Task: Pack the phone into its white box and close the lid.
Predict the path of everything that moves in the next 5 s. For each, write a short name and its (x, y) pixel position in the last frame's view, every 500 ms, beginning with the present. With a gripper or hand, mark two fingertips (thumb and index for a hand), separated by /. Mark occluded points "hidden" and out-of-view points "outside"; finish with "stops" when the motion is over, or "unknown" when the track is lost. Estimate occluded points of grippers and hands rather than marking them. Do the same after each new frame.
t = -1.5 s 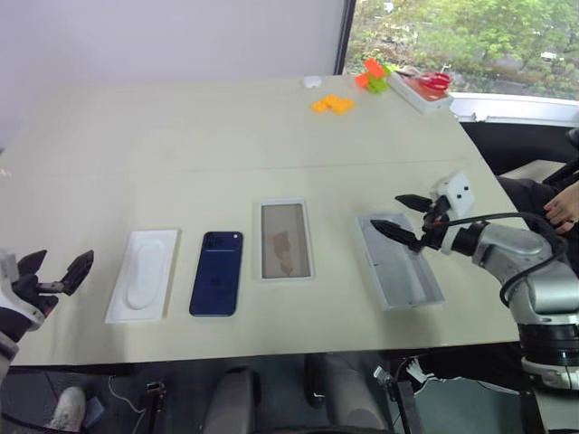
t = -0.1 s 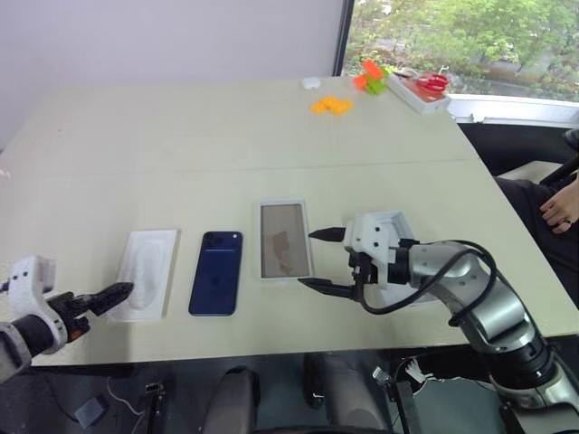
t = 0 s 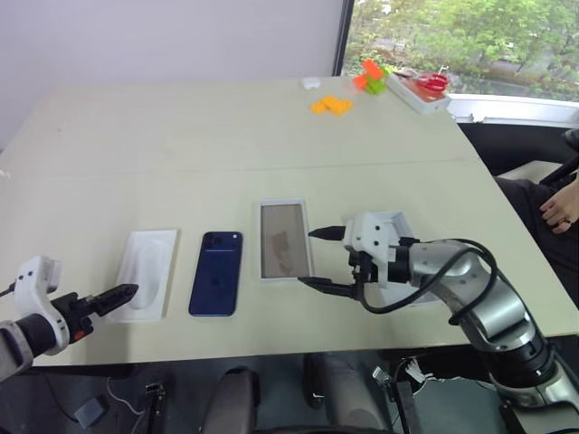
white moulded insert tray: (143, 275) (147, 253) (151, 231) (223, 215) (280, 224) (282, 230) (287, 235) stops
left gripper: (138, 286)/(124, 293) (138, 267)/(128, 274) (138, 249)/(131, 255) (207, 231)/(203, 237) (265, 235)/(263, 240) (267, 240)/(266, 244) (274, 243)/(270, 248) (282, 242)/(268, 251) (285, 233)/(261, 243) (225, 234)/(190, 223) (208, 276)/(178, 250)
right gripper: (298, 278)/(308, 234) (297, 277)/(307, 232) (297, 275)/(306, 230) (310, 263)/(321, 219) (331, 255)/(345, 214) (331, 260)/(344, 219) (329, 260)/(342, 219) (328, 260)/(340, 220) (325, 260)/(336, 218) (302, 236)/(306, 225) (280, 234)/(282, 231)

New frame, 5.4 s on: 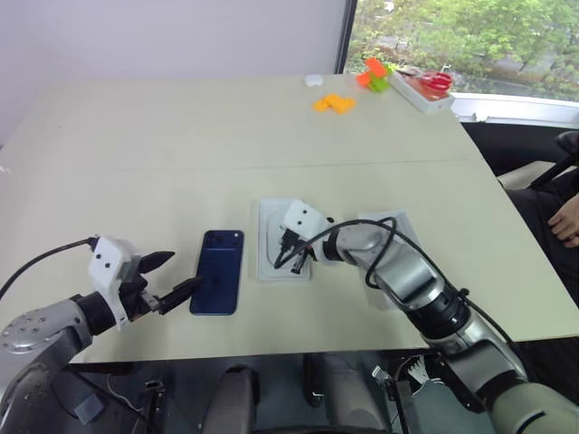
dark blue phone: (217, 272) (216, 272) (216, 272) (216, 273) (216, 273) (217, 273) (213, 275) (213, 278) (215, 273) (214, 242) (250, 226)
left gripper: (204, 278)/(175, 252) (181, 269)/(151, 269) (194, 278)/(189, 282) (202, 276)/(192, 283) (209, 274)/(194, 284) (218, 272)/(199, 284) (225, 274)/(210, 285) (225, 281)/(218, 286) (226, 281)/(221, 286) (225, 252)/(221, 257) (257, 236)/(253, 241)
right gripper: (280, 241)/(282, 238) (252, 250)/(253, 247) (242, 263)/(244, 259) (241, 267)/(243, 264) (239, 271)/(241, 268) (239, 274)/(241, 270) (237, 275)/(239, 271) (236, 275)/(238, 271) (238, 273)/(239, 270) (267, 215)/(269, 211) (311, 199)/(313, 196)
human hand: (549, 222)/(553, 232) (553, 231)/(558, 241) (551, 230)/(555, 239) (545, 220)/(549, 229) (538, 210)/(542, 219) (538, 211)/(542, 220) (547, 226)/(551, 234) (547, 227)/(552, 236) (537, 210)/(540, 218) (539, 203)/(541, 212) (542, 206)/(544, 215)

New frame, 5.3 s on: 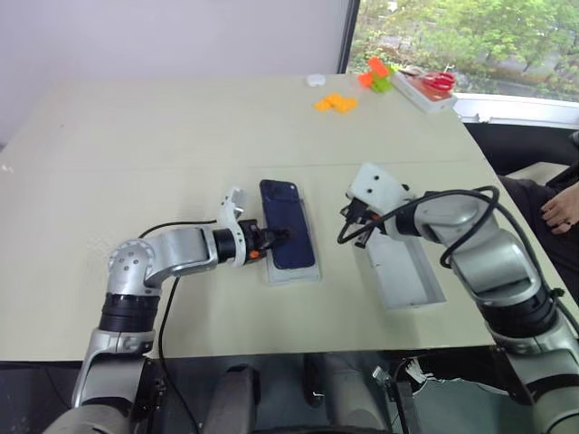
white moulded insert tray: (291, 239) (291, 239) (291, 239) (291, 239) (291, 239) (291, 239) (291, 239) (290, 239) (289, 240) (293, 243) (301, 249)
dark blue phone: (287, 224) (289, 232) (288, 234) (288, 236) (288, 238) (290, 237) (290, 240) (289, 240) (288, 240) (292, 243) (301, 249)
white box base with brown interior: (291, 241) (291, 241) (291, 241) (291, 241) (291, 241) (291, 241) (291, 241) (290, 241) (289, 241) (293, 244) (301, 251)
left gripper: (289, 233)/(286, 238) (291, 241)/(288, 244) (291, 243)/(287, 246) (293, 240)/(284, 246) (297, 236)/(277, 244) (259, 223)/(245, 230) (223, 221)/(206, 220) (231, 240)/(207, 227) (253, 241)/(238, 231) (262, 246)/(259, 243) (274, 255)/(272, 252)
right gripper: (340, 212)/(343, 210) (346, 223)/(349, 220) (335, 235)/(337, 232) (327, 242)/(328, 239) (327, 241)/(328, 239) (325, 240)/(327, 237) (324, 233)/(326, 230) (327, 231)/(329, 228) (325, 241)/(327, 238) (318, 248)/(320, 245) (326, 257)/(328, 254)

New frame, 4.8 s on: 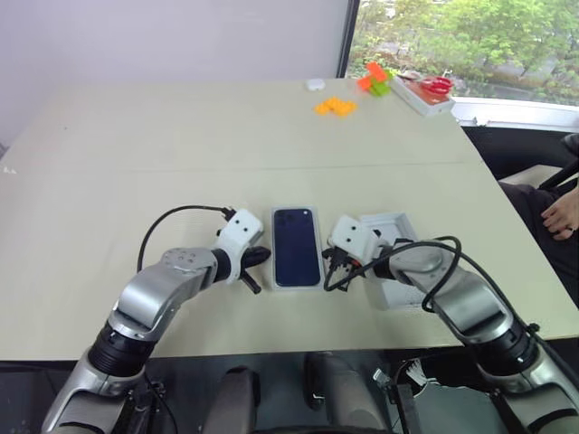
white moulded insert tray: (297, 248) (305, 251) (310, 254) (310, 260) stops
dark blue phone: (296, 248) (304, 251) (309, 254) (310, 260) stops
white box base with brown interior: (297, 249) (305, 253) (310, 256) (310, 262) stops
white box lid with phone picture: (399, 259) (399, 259) (399, 259) (399, 259) (399, 259) (399, 259) (330, 253) (261, 247) (262, 250) (282, 253) (286, 252)
left gripper: (271, 252)/(268, 250) (278, 257)/(275, 254) (284, 260)/(281, 258) (266, 257)/(263, 254) (260, 260)/(257, 257) (267, 279)/(264, 276) (240, 261)/(237, 258) (213, 242)/(211, 240) (237, 242)/(235, 240) (280, 249)/(278, 247) (277, 252)/(274, 249)
right gripper: (322, 254)/(324, 251) (330, 258)/(332, 256) (336, 262)/(338, 259) (340, 265)/(357, 236) (357, 256)/(378, 238) (360, 261)/(373, 261) (302, 244)/(316, 247) (245, 228)/(258, 233) (267, 221)/(280, 228) (322, 211)/(333, 218) (323, 224)/(332, 227)
human hand: (542, 215)/(545, 224) (542, 216)/(545, 225) (542, 216)/(545, 225) (540, 215)/(543, 224) (540, 214)/(544, 223) (538, 213)/(542, 222) (537, 211)/(540, 220) stops

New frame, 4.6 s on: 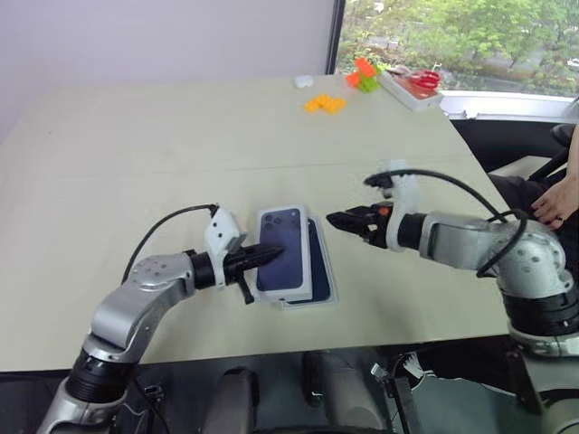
white box lid with phone picture: (282, 253) (287, 252) (291, 251) (301, 253) (308, 258) stops
left gripper: (284, 250)/(281, 247) (275, 252)/(273, 250) (267, 255)/(264, 253) (271, 259)/(269, 256) (277, 264)/(274, 261) (281, 263)/(279, 260) stops
right gripper: (326, 216)/(337, 222) (323, 226)/(330, 228) (320, 237)/(323, 234) (325, 239)/(327, 235) (331, 244)/(333, 241) (336, 246)/(337, 242) stops
human hand: (532, 205)/(535, 214) (536, 209)/(539, 218) (540, 212)/(543, 221) stops

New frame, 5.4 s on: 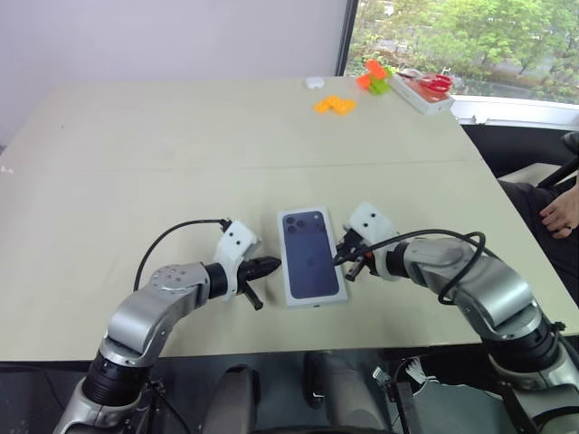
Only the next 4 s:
left gripper: (281, 262)/(279, 259) (284, 259)/(281, 258) (284, 260)/(281, 258) (284, 263)/(281, 260) (288, 262)/(285, 259) (267, 241)/(264, 239) (283, 238)/(280, 235) (295, 235)/(292, 232) (177, 214)/(174, 212)
right gripper: (336, 249)/(337, 245) (338, 248)/(340, 244) (339, 248)/(341, 244) (339, 251)/(341, 248) (356, 240)/(357, 237) (337, 250)/(340, 248) (337, 269)/(340, 266) (337, 284)/(339, 281) (372, 212)/(375, 210)

